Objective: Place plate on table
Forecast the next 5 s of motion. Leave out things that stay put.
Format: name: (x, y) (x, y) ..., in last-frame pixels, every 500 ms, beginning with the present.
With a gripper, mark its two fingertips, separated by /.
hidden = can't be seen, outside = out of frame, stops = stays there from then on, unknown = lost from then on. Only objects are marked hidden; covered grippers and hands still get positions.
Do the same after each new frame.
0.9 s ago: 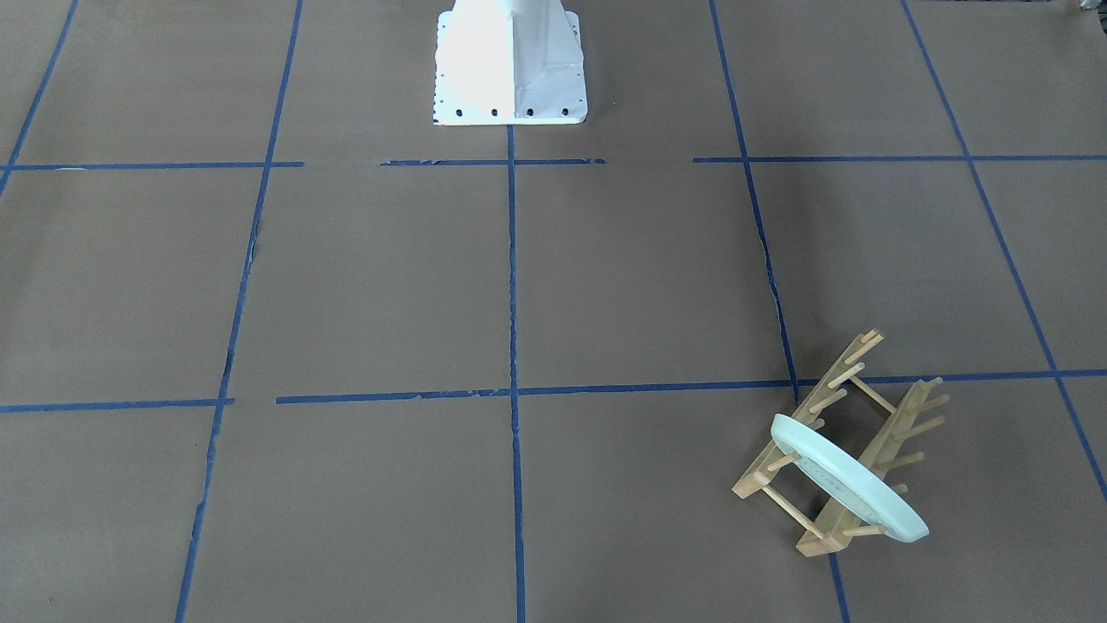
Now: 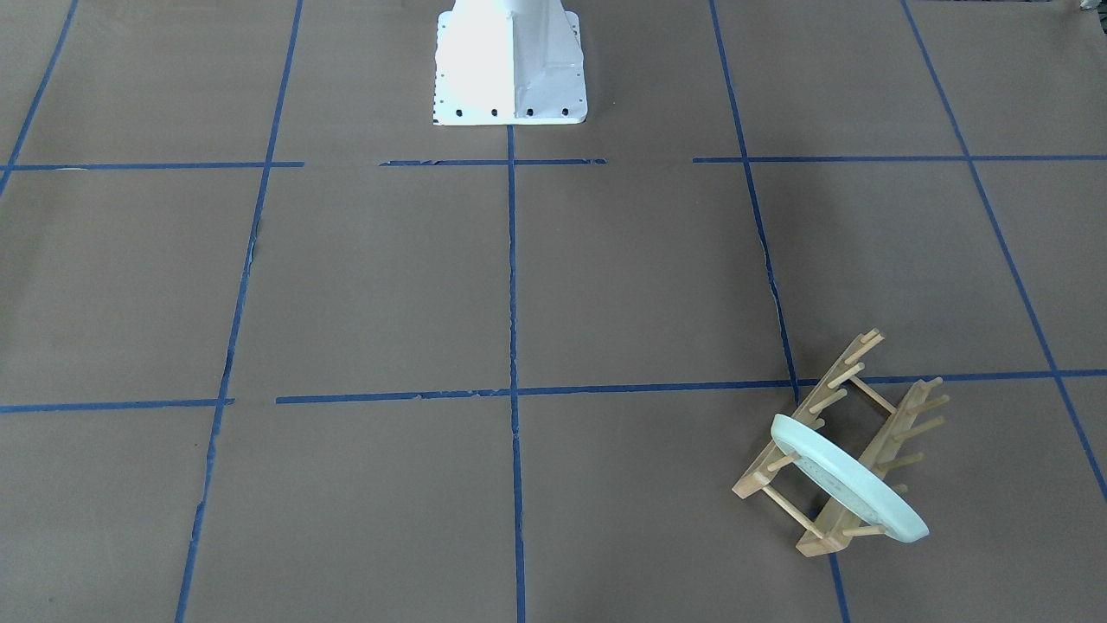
light blue plate: (849, 478) (849, 478) (849, 478) (849, 478) (849, 478) (849, 478) (849, 478) (843, 475) (844, 462) (835, 407) (807, 355)
robot's left gripper: outside outside (1079, 370)/(1026, 361) (994, 415)/(986, 432) (895, 452)/(925, 483) (852, 457)/(872, 488) (861, 472)/(877, 498) (866, 486)/(875, 499) (886, 486)/(887, 487) (932, 440)/(933, 441) (792, 358)/(792, 359)

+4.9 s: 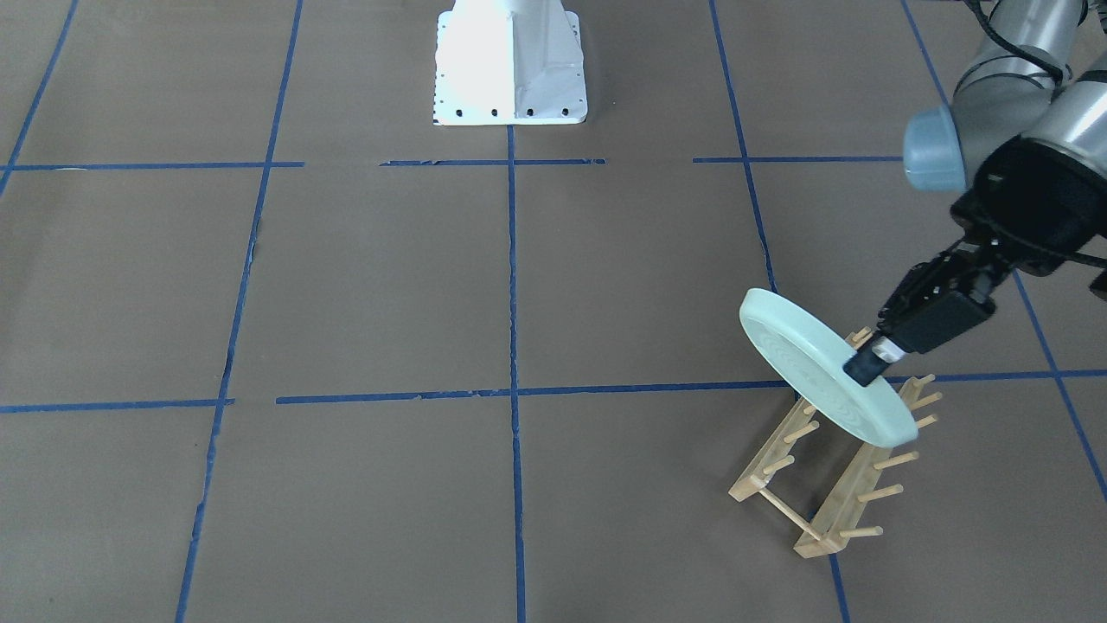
light blue plate: (828, 367) (747, 324) (691, 288) (674, 261) (665, 259) (658, 264) stops
robot's left gripper: (853, 378)/(853, 378) (681, 332)/(680, 333) (634, 293)/(633, 294) (615, 280)/(614, 281) (612, 278)/(597, 286) (662, 262)/(602, 283) (866, 277)/(783, 280) outside outside outside outside

